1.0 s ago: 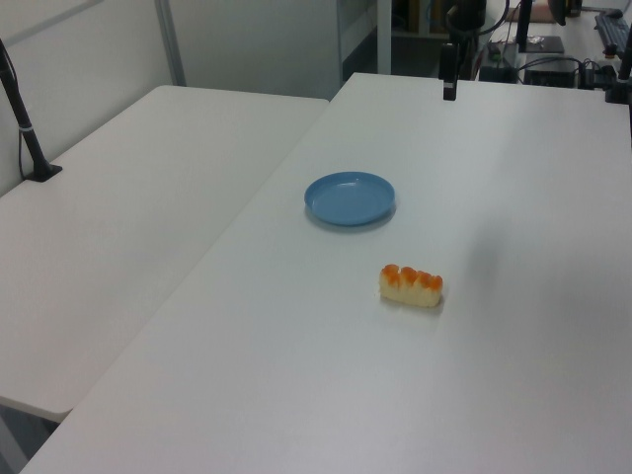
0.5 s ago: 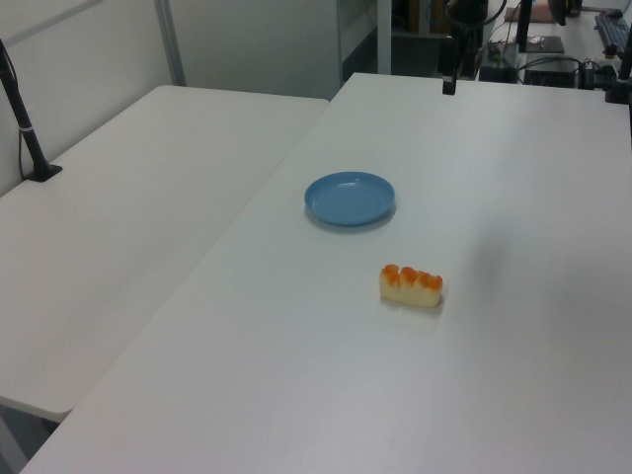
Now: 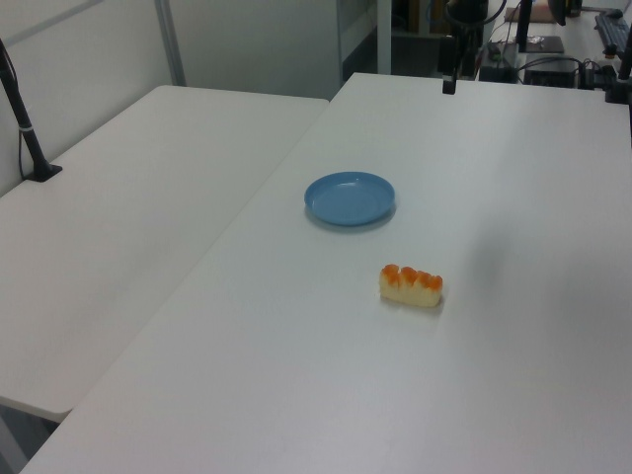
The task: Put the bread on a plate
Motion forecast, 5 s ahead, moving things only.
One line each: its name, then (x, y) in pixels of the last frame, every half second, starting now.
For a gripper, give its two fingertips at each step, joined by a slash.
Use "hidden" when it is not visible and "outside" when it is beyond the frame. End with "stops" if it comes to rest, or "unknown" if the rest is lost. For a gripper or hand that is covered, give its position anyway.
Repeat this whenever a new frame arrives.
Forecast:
bread roll with orange top: (411, 286) (411, 286) (411, 286) (411, 286) (411, 286) (411, 286) (409, 289) (401, 275) (400, 229) (392, 174) (378, 164)
gripper: (466, 76)/(449, 94) (458, 92)/(443, 111) (421, 155)/(407, 178) (408, 217)/(395, 246) (417, 257)/(408, 288) (423, 270)/(414, 302) (418, 282)/(410, 308) (406, 277)/(402, 291) (406, 232)/(401, 246) (400, 172)/(395, 184) (386, 164)/(380, 176)

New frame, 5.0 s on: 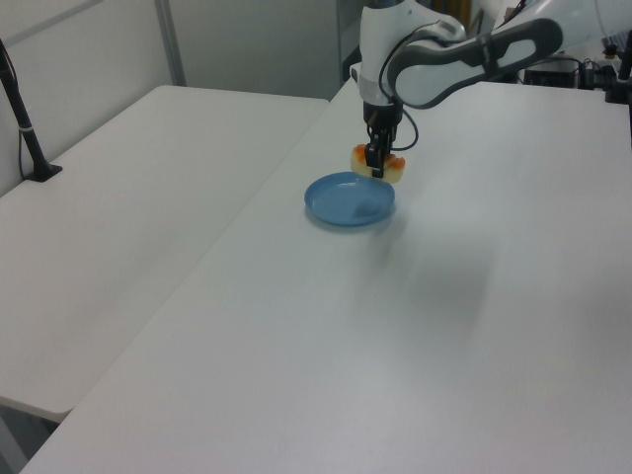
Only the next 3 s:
bread roll with orange top: (377, 164) (358, 175) (350, 184) (348, 193) stops
gripper: (384, 165)/(378, 176) (364, 175)/(357, 188) (361, 178)/(348, 195) (360, 169)/(342, 193) (400, 109)/(378, 128) (460, 65)/(438, 82) (480, 65)/(460, 83)

